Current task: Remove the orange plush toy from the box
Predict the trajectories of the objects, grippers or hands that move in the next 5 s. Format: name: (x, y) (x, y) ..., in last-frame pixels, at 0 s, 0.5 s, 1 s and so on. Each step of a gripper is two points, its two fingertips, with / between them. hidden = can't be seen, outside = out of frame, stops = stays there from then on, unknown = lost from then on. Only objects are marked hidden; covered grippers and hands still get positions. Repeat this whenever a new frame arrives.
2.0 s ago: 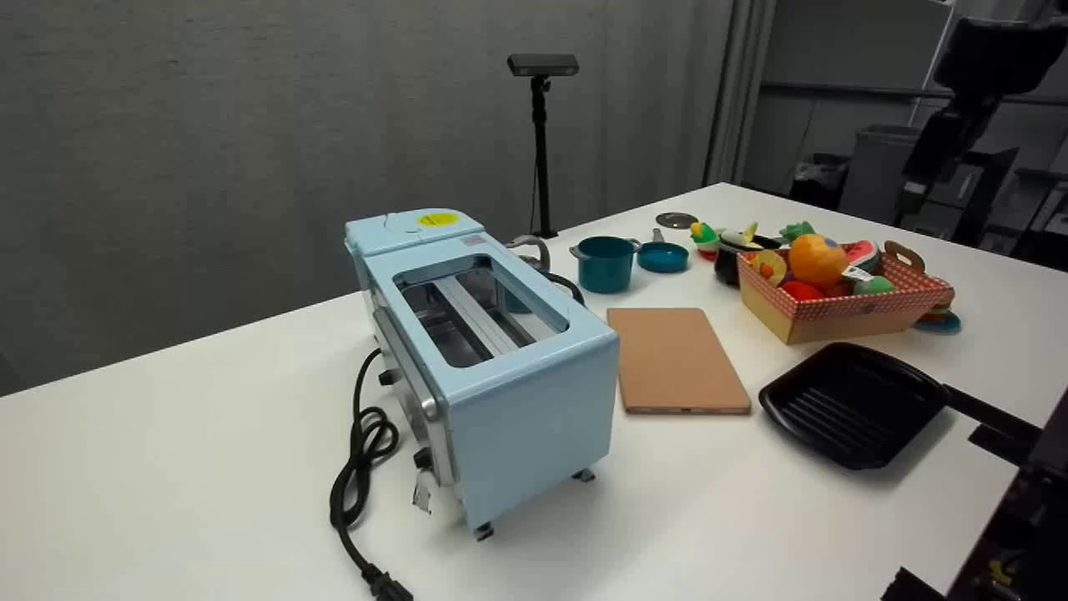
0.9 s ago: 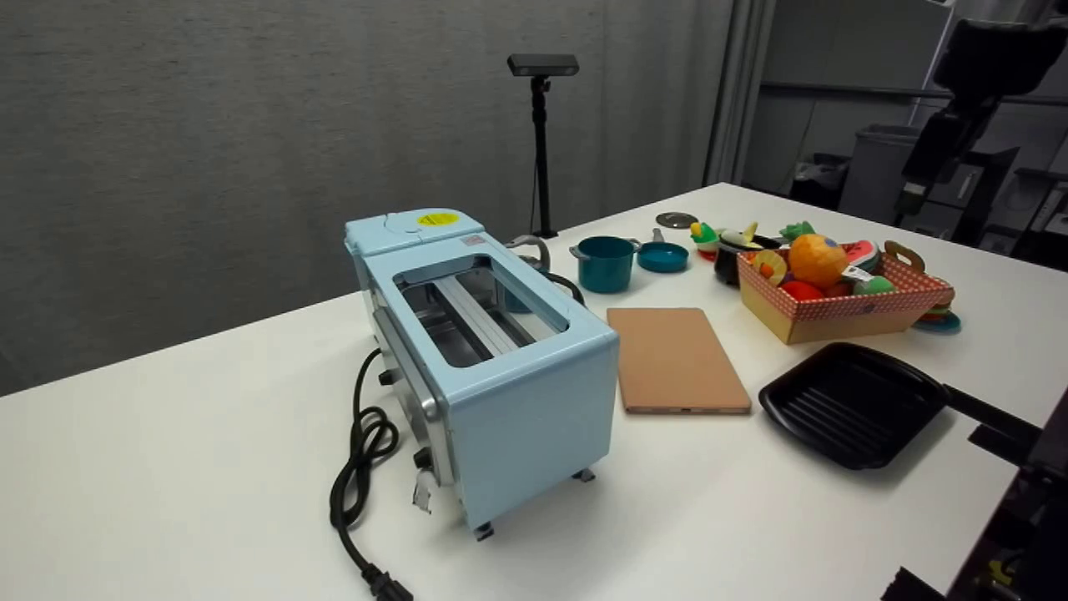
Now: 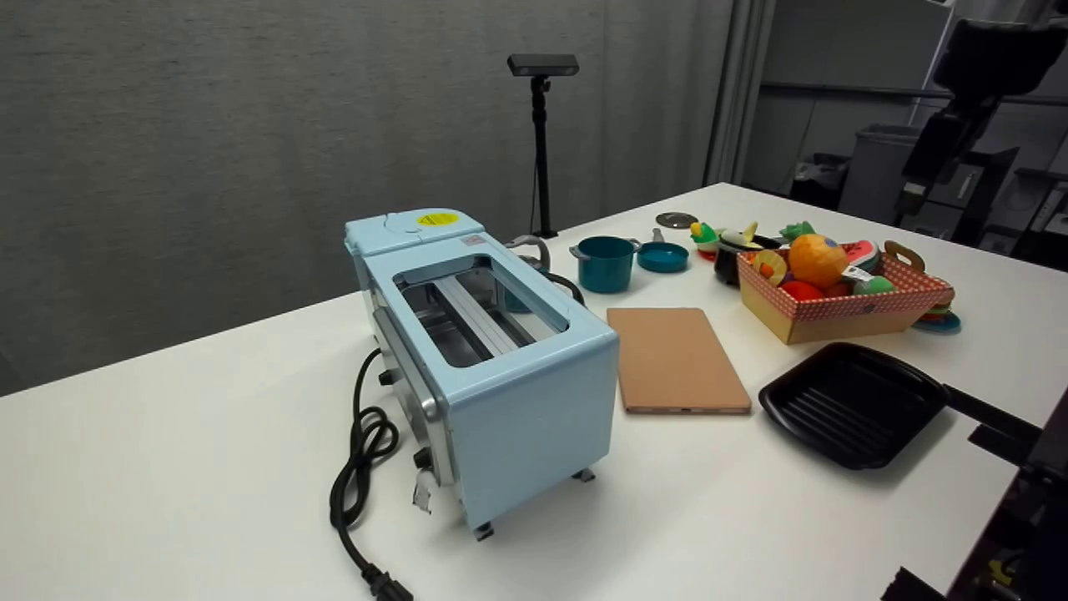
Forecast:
orange plush pineapple: (814, 257) (814, 257) (814, 257) (814, 257) (814, 257) (814, 257) (814, 257) (814, 257) (813, 257) (803, 260) (793, 262)
black robot gripper: (908, 210)/(898, 219) (908, 210)/(898, 219) (908, 210)/(898, 219) (906, 213)/(898, 221) (902, 220)/(894, 226) (897, 229)/(891, 230) (886, 234)/(884, 232) (862, 239)/(862, 233) (836, 245)/(840, 235) (798, 251)/(819, 242) (760, 257)/(797, 248)

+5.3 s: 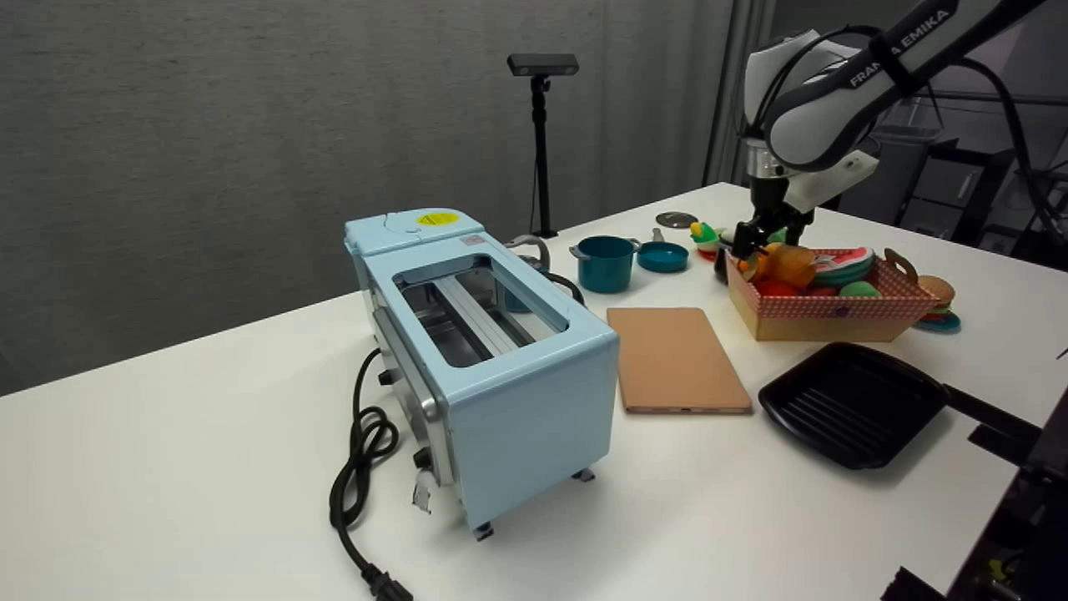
orange plush pineapple: (788, 264) (777, 261) (769, 254) (767, 202) (753, 170) (718, 174) (691, 197) (659, 200) (664, 230) (678, 268) (685, 275)
red checkered cardboard box: (826, 299) (814, 298) (803, 297) stops
plush watermelon slice: (839, 265) (826, 266) (814, 267) stops
toy peach half: (753, 267) (739, 266) (728, 264) stops
red toy fruit: (774, 296) (762, 294) (751, 294) stops
green toy fruit: (859, 296) (846, 296) (836, 296) stops
black robot gripper: (739, 260)/(786, 252) (741, 257)/(780, 249) (741, 249)/(774, 242) (745, 189)/(778, 185) (733, 155)/(766, 154) (700, 157)/(734, 156) (673, 180)/(709, 178) (641, 184)/(677, 181) (634, 198)/(669, 194) (634, 215)/(668, 212) (633, 229)/(676, 223)

